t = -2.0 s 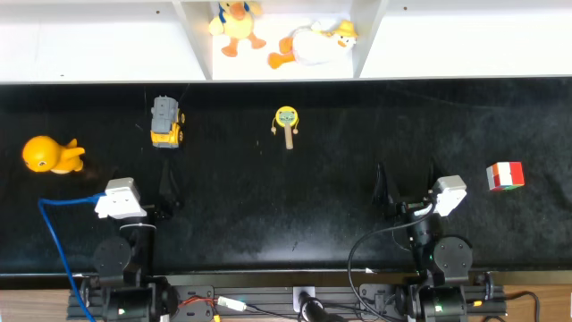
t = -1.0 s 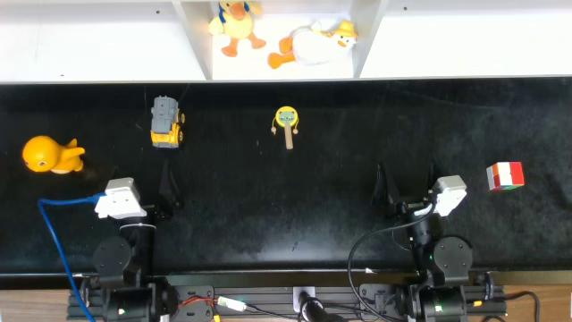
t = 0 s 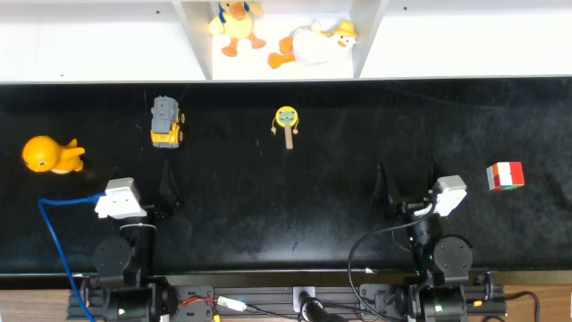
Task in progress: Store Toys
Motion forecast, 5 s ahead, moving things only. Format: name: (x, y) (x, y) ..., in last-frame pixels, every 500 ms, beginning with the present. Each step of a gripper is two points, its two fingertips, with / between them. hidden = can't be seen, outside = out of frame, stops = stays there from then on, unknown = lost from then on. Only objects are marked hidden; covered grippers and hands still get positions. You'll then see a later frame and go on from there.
orange dinosaur toy: (53, 155) (53, 155) (53, 155) (53, 155) (53, 155) (53, 155) (53, 154) (38, 130) (39, 50) (58, 36) (60, 39)
robot's left gripper: (119, 169)/(165, 163) (113, 175)/(159, 166) outside/(57, 150) outside/(6, 139) outside/(49, 142) (11, 159)/(58, 145) (34, 153)/(55, 147) (21, 125)/(31, 122) (29, 47)/(38, 46) (50, 30)/(57, 29) (50, 39)/(56, 38)

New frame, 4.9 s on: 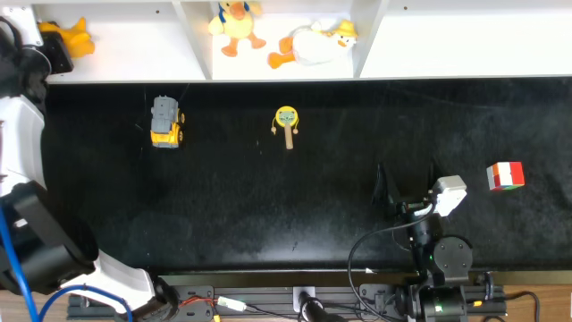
orange dinosaur toy: (62, 38) (52, 39) (50, 39) (53, 40) (58, 41) (60, 44) (62, 47) (60, 44) stops
robot's left gripper: (51, 40)/(57, 39) (39, 38)/(47, 36) (39, 38)/(47, 37) (36, 38)/(51, 35) (50, 37)/(57, 36) (49, 42)/(55, 40) (55, 48)/(61, 47) (44, 41)/(63, 38) (37, 36)/(64, 31) (34, 40)/(81, 32) (33, 39)/(79, 30)

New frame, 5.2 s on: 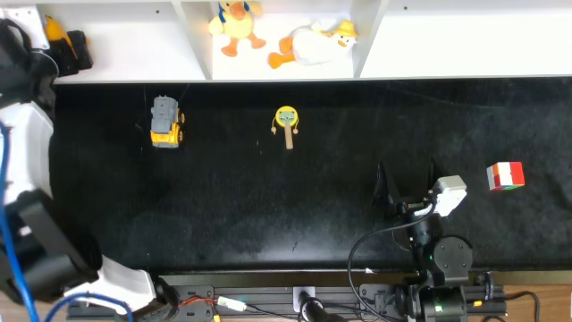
yellow and grey toy truck: (166, 123) (166, 123) (166, 123) (166, 123) (166, 123) (166, 121) (161, 118) (148, 100) (140, 71) (147, 59) (148, 57)
robot's left gripper: (34, 46)/(80, 36) (32, 76)/(83, 66) (77, 120)/(130, 117) (139, 121)/(184, 123) (148, 119)/(189, 120) (152, 115)/(177, 115) (152, 119)/(175, 118) (124, 85)/(150, 83) (127, 57)/(153, 55) (132, 49)/(156, 47) (121, 48)/(167, 44)

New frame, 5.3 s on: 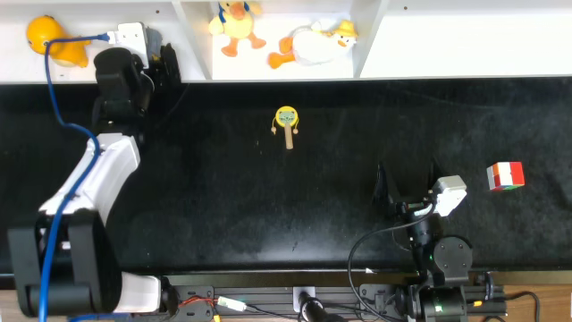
robot's left gripper: (122, 53)/(168, 49) (91, 113)/(147, 108) (82, 178)/(140, 171) (86, 184)/(143, 178) (113, 170)/(159, 160) stops
robot's right gripper: (382, 163)/(426, 159) (382, 163)/(426, 159) (382, 163)/(426, 159) (382, 163)/(426, 159) (382, 163)/(426, 159) (382, 163)/(426, 159) (382, 163)/(426, 159) (382, 163)/(426, 159) (382, 163)/(426, 159) (377, 166)/(420, 159) (370, 159)/(415, 148)

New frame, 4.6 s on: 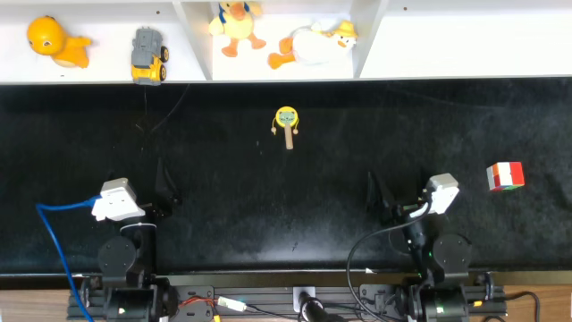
yellow rattle drum with wooden handle: (287, 123) (287, 123) (287, 123) (287, 123) (287, 123) (287, 123) (287, 123) (287, 123) hidden hidden (430, 119)
robot's right gripper: (372, 170)/(413, 163) (365, 150)/(411, 138) (285, 133)/(327, 112) (258, 146)/(297, 131) (268, 155)/(306, 143) (269, 149)/(301, 141) (278, 147)/(296, 142) (287, 146)/(289, 145) (297, 160)/(297, 160) (327, 168)/(327, 168) (411, 150)/(411, 150)

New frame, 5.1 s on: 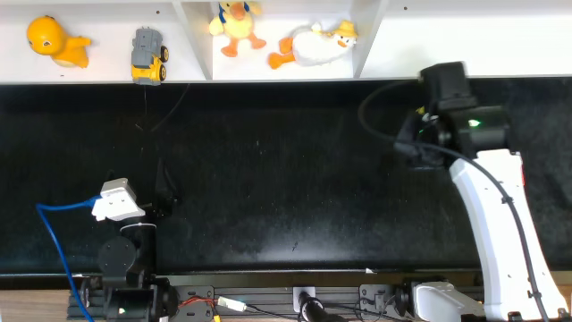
yellow rattle drum with wooden handle: (430, 119) (428, 70) (421, 39) (414, 35) stops
robot's right gripper: (418, 142)/(418, 142) (422, 94)/(422, 94) (415, 62)/(415, 62) (407, 58)/(409, 58) (391, 66)/(434, 70) (435, 102)/(477, 133) (511, 154)/(523, 203) (507, 159)/(521, 204) (502, 157)/(518, 197) (501, 158)/(516, 193) (500, 156)/(513, 186)

